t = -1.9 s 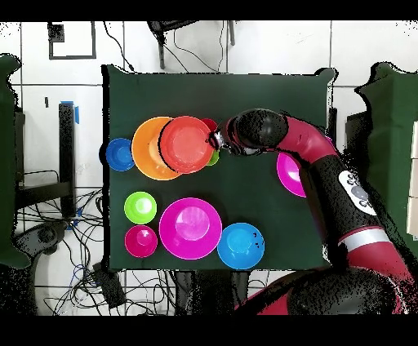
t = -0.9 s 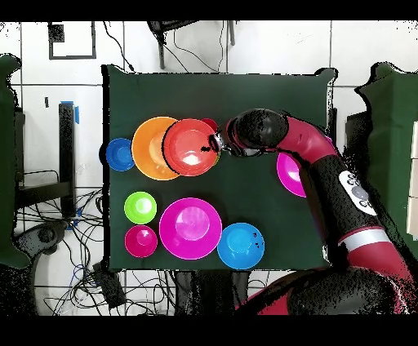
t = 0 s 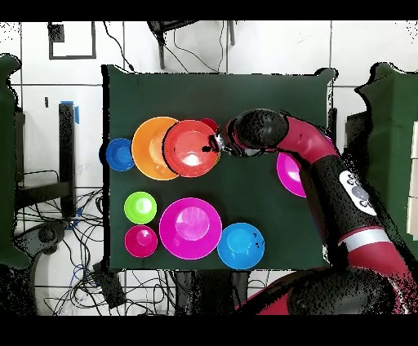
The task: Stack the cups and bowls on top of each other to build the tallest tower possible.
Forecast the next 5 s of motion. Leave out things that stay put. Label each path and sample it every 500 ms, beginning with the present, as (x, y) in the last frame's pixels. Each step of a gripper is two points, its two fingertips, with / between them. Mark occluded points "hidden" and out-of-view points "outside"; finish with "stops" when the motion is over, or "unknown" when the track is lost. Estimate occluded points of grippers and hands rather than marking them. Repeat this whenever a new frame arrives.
red-orange bowl: (191, 148) (192, 145) (194, 143) (196, 143) (198, 149) (200, 150) (203, 149) stops
gripper: (214, 141)/(214, 141) (216, 138)/(216, 138) (218, 135)/(218, 135) (220, 136)/(220, 136) (221, 140)/(221, 140) (222, 140)/(222, 140) (225, 139)/(225, 139) (225, 136)/(225, 136) stops

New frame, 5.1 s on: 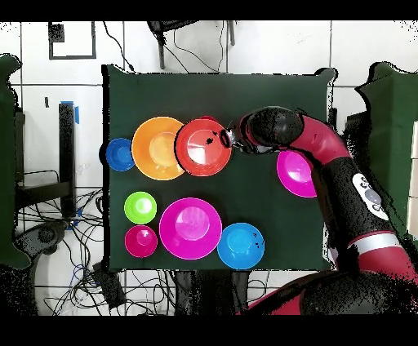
red-orange bowl: (203, 147) (203, 148) (202, 148) (202, 148) (200, 149) (197, 146) (195, 144) stops
gripper: (224, 135)/(224, 135) (224, 135)/(224, 135) (224, 135)/(224, 135) (222, 135)/(222, 135) (220, 135)/(220, 135) (219, 134)/(219, 134) (218, 133)/(218, 133) (212, 135)/(222, 130) (211, 133)/(222, 129) stops

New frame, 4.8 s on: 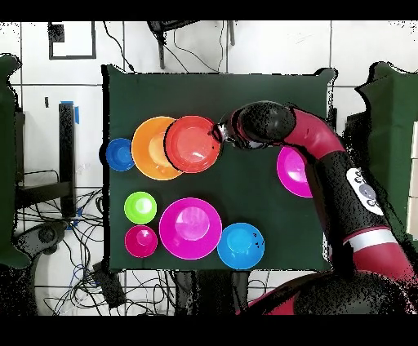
gripper: (212, 132)/(223, 127) (216, 131)/(227, 126) (226, 128)/(238, 122) (242, 125)/(254, 120) (252, 124)/(265, 119) (255, 123)/(268, 118) (256, 122)/(268, 117) (258, 126)/(270, 121) (268, 127)/(281, 121) (271, 126)/(284, 120) (255, 123)/(267, 117)

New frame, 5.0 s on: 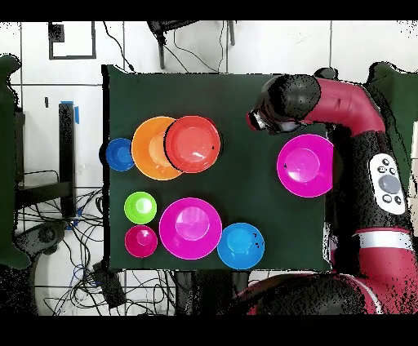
gripper: (259, 122)/(271, 116) (250, 132)/(261, 126) (258, 142)/(269, 136) (273, 137)/(285, 131) (273, 124)/(286, 118) (266, 127)/(279, 122) (266, 142)/(278, 137) (271, 155)/(283, 150) (271, 163)/(283, 158) (274, 170)/(282, 167) (281, 166)/(281, 166)

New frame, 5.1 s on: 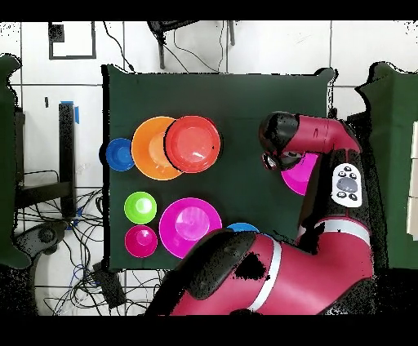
large magenta bowl: (313, 164) (314, 162) (312, 149) hidden hidden (304, 112) (297, 107) (279, 100) (263, 95) (251, 89) (242, 82)
gripper: (281, 166)/(281, 166) (283, 166)/(283, 166) (285, 159)/(285, 159) (284, 151)/(284, 151) (287, 147)/(287, 147) (284, 138)/(284, 138) (273, 128)/(273, 128) (251, 121)/(251, 121) (236, 119)/(236, 119) (223, 115)/(223, 115) (210, 106)/(210, 106)

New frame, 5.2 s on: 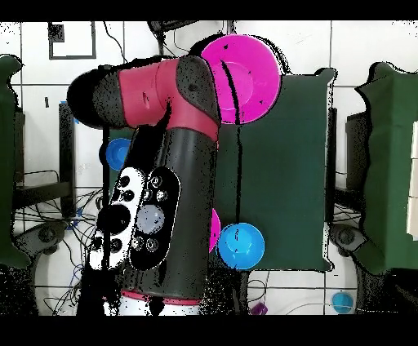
large magenta bowl: (238, 79) (228, 81) (216, 82) (205, 87) (203, 94) (205, 101) (202, 108) (200, 114) (194, 118) (190, 121) (191, 123)
gripper: (204, 105)/(204, 105) (194, 106)/(194, 106) (182, 107)/(182, 107) (172, 112)/(172, 112) (172, 118)/(172, 118) (173, 123)/(173, 123) (172, 129)/(172, 129) (172, 134)/(172, 134) (166, 140)/(166, 140) stops

